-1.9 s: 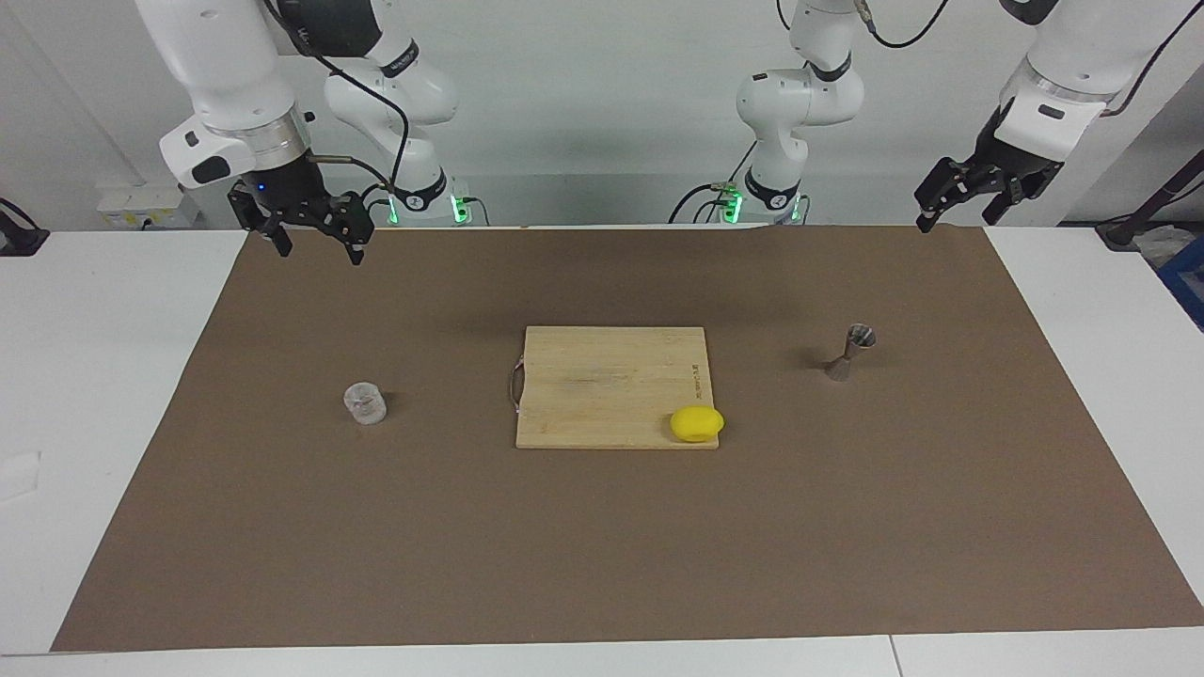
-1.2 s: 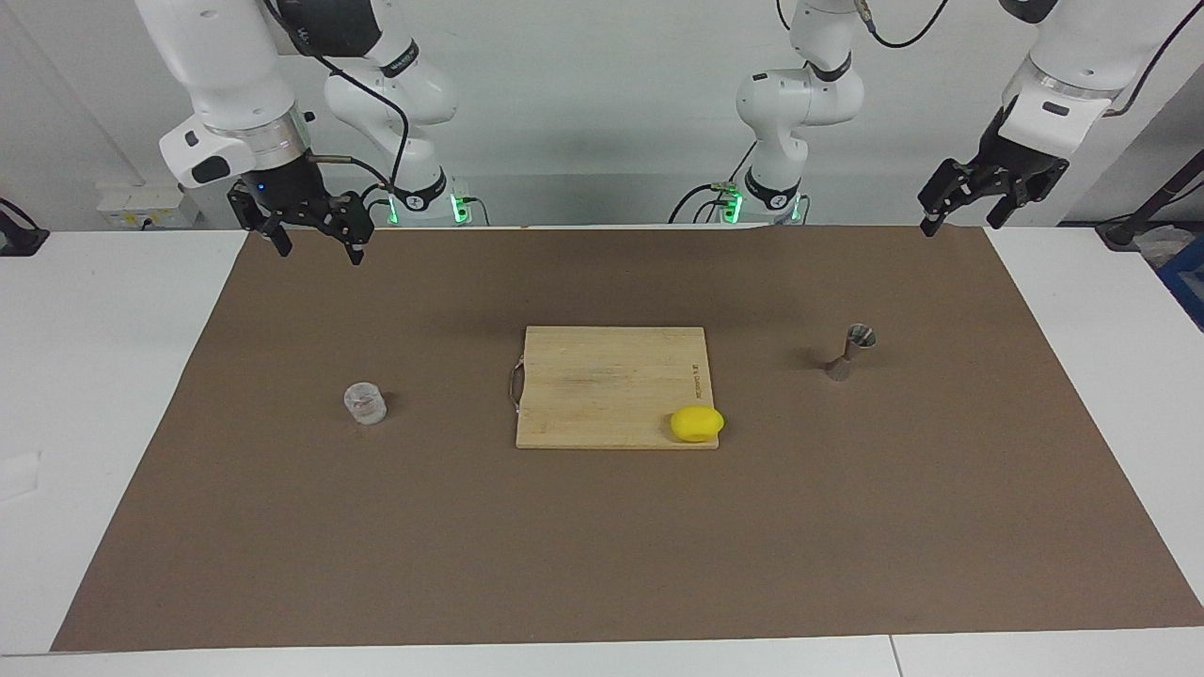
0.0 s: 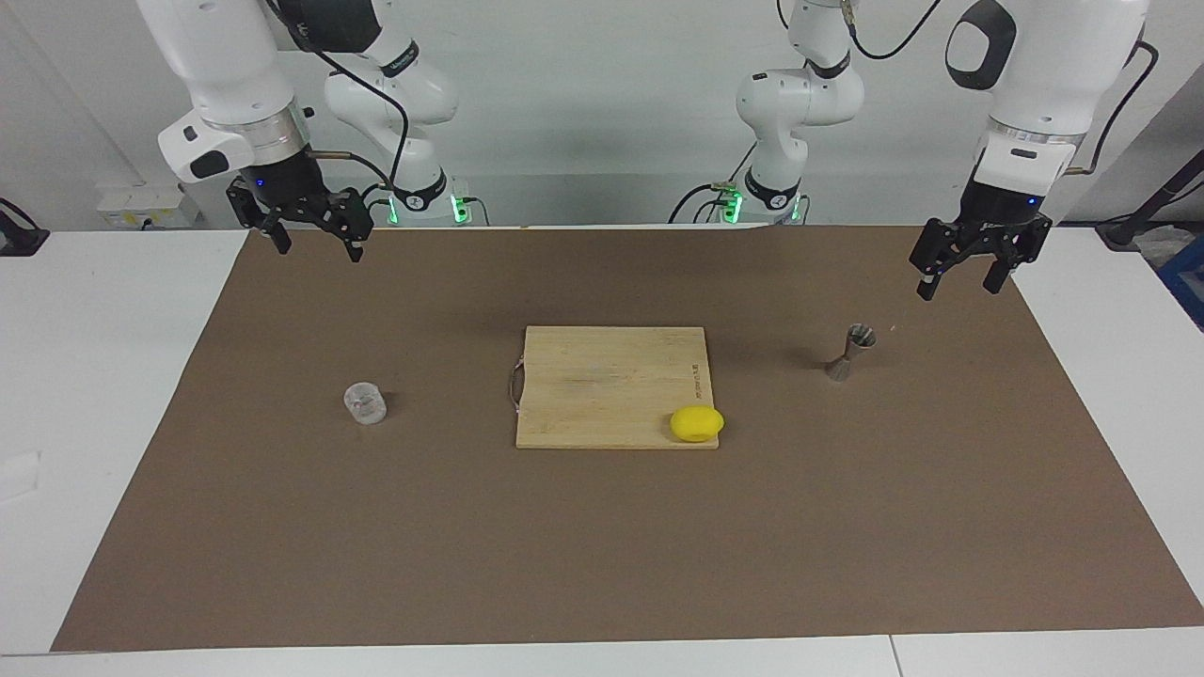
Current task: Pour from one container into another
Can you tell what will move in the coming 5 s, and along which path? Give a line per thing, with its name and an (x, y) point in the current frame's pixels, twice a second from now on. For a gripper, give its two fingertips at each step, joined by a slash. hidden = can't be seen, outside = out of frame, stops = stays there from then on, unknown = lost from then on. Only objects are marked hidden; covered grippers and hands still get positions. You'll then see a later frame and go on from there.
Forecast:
robot's left gripper: (929, 295)/(990, 288) (958, 327)/(1016, 317) (949, 375)/(1008, 366) (894, 392)/(949, 383) (832, 357)/(887, 351) (832, 340)/(883, 349) (845, 310)/(886, 343) (861, 292)/(893, 343) (860, 298)/(883, 351) (871, 301)/(895, 347) (852, 309)/(872, 353)

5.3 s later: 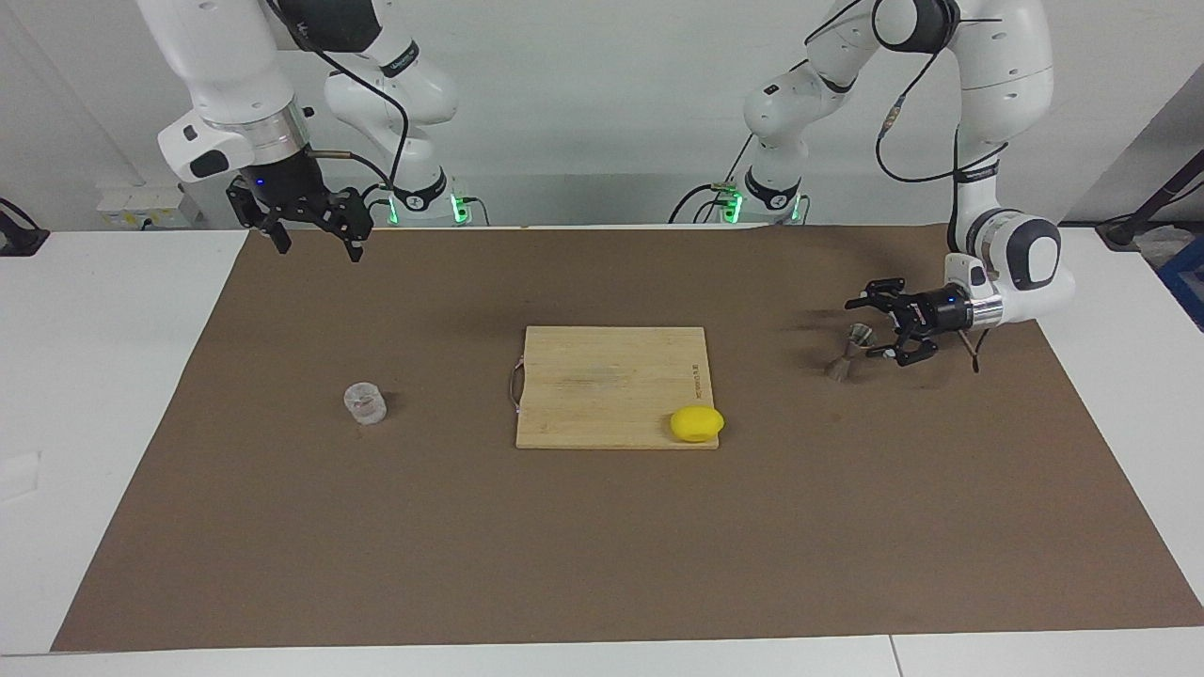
metal jigger: (850, 352) (850, 352) (850, 352) (847, 354) (826, 356) (765, 346) (698, 338) (629, 350) (592, 356) (575, 362) (576, 365)
robot's left gripper: (849, 309)/(869, 353) (852, 312)/(873, 355) (851, 323)/(865, 352) (853, 328)/(866, 352) (835, 331)/(846, 356) (780, 315)/(786, 341) (703, 310)/(706, 337) (619, 321)/(624, 349) (562, 325)/(570, 350) (569, 336)/(577, 359) (579, 336)/(596, 377)
robot's right gripper: (288, 248)/(355, 256) (288, 248)/(355, 256) (288, 248)/(355, 256) (288, 248)/(355, 256) (288, 248)/(355, 256) (288, 248)/(355, 256) (288, 248)/(355, 256) (286, 246)/(353, 253) (281, 242)/(347, 253) (287, 244)/(341, 268) (310, 266)/(335, 306)

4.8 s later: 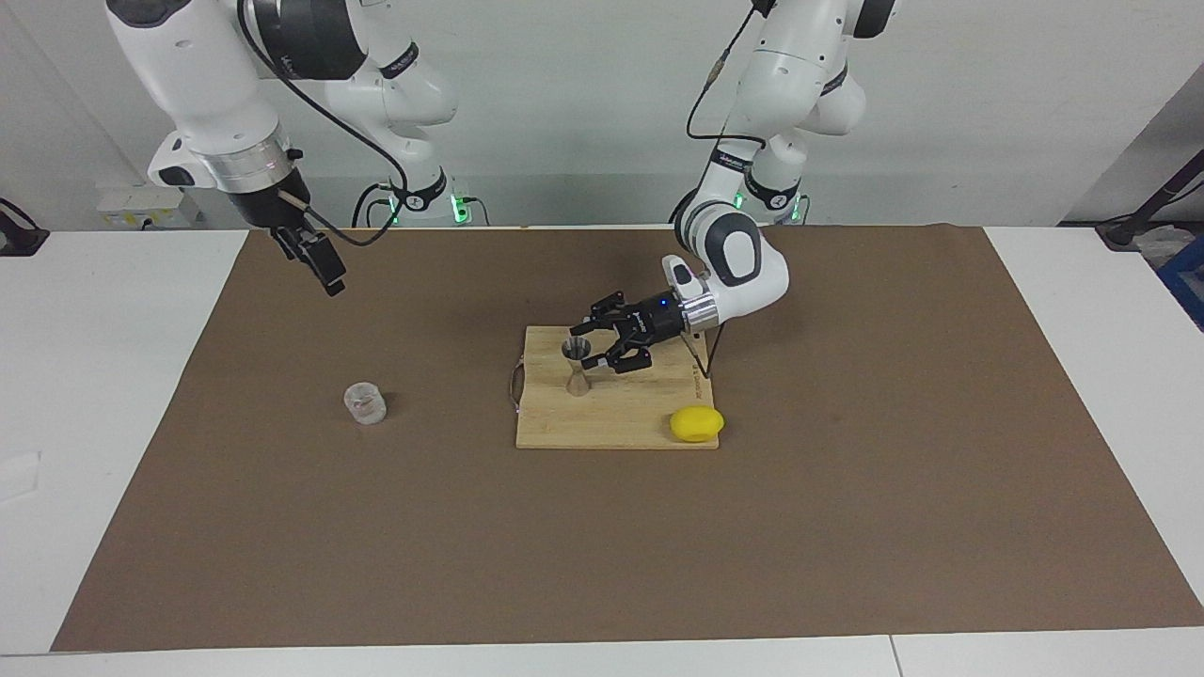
small clear glass: (365, 402) (365, 402) (365, 402) (365, 402) (365, 402) (365, 402) (367, 404) (385, 394) (452, 372) (512, 366) (546, 359)
robot's left gripper: (572, 338)/(583, 366) (589, 343)/(608, 385) (634, 354)/(652, 395) (718, 337)/(730, 377) (818, 314)/(824, 355) (881, 302)/(887, 347) (910, 280)/(928, 333) (939, 268)/(982, 318) (933, 251)/(992, 281) (943, 244)/(1001, 257) (948, 243)/(1005, 247)
robot's right gripper: (297, 256)/(335, 289) (320, 295)/(328, 339) (321, 348)/(318, 396) (330, 372)/(325, 419) (339, 384)/(336, 429) (362, 385)/(357, 429) (370, 397)/(367, 421) (384, 389)/(380, 413) (459, 363)/(457, 389) (509, 361)/(507, 387) (537, 355)/(537, 380)

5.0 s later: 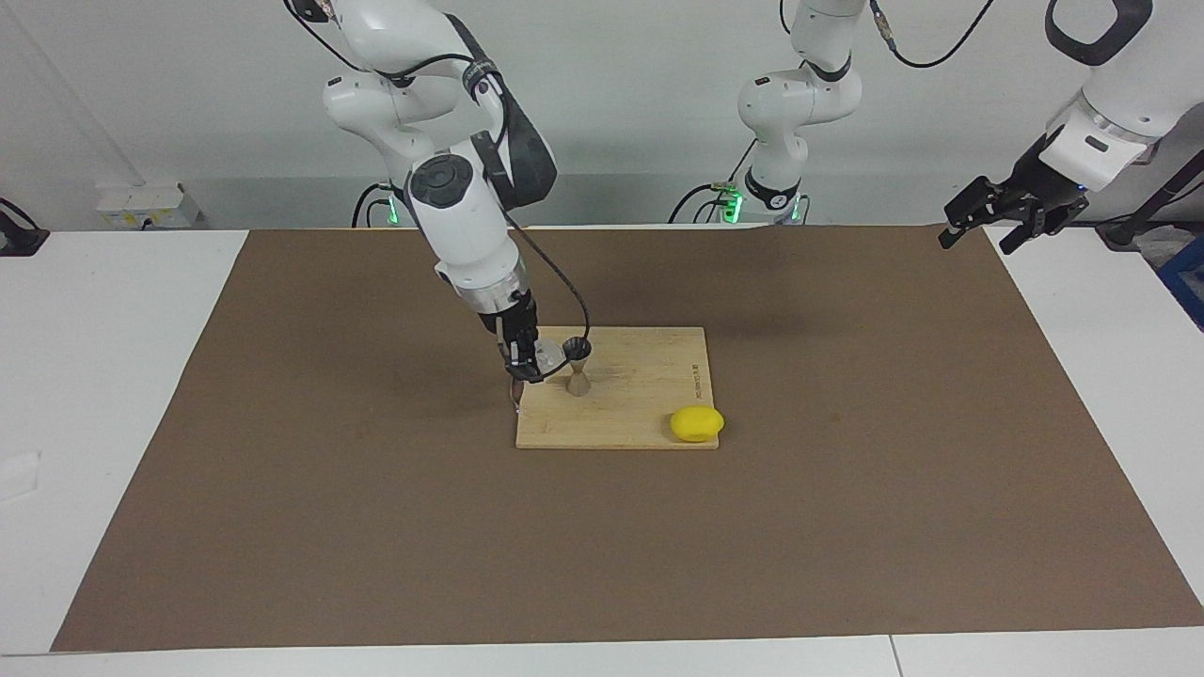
small clear glass: (546, 359) (549, 357) (544, 353) (542, 350) (544, 348) (543, 346) (542, 344) (544, 344) (523, 356) (439, 387) (389, 401)
robot's right gripper: (537, 355)/(537, 380) (547, 350)/(553, 373) (539, 347)/(549, 368) (539, 344)/(550, 365) (540, 344)/(553, 364) (536, 342)/(550, 361) (538, 340)/(551, 360) (544, 336)/(554, 357) (521, 349)/(528, 372) (431, 382)/(432, 407) (385, 399)/(384, 424)

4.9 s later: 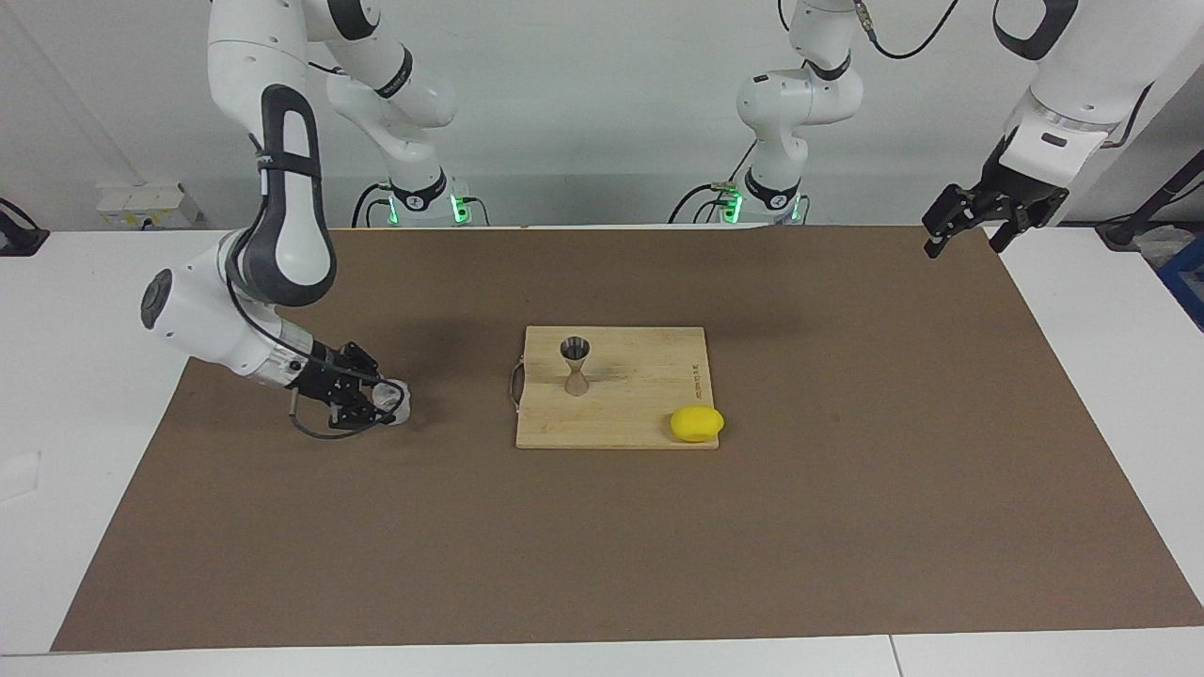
robot's right gripper: (393, 395)/(392, 419) (389, 399)/(386, 424) (383, 389)/(378, 425) (360, 368)/(350, 411) (353, 346)/(369, 382) (350, 359)/(401, 371) (321, 313)/(384, 322) (292, 243)/(362, 253) (292, 231)/(362, 238) stops

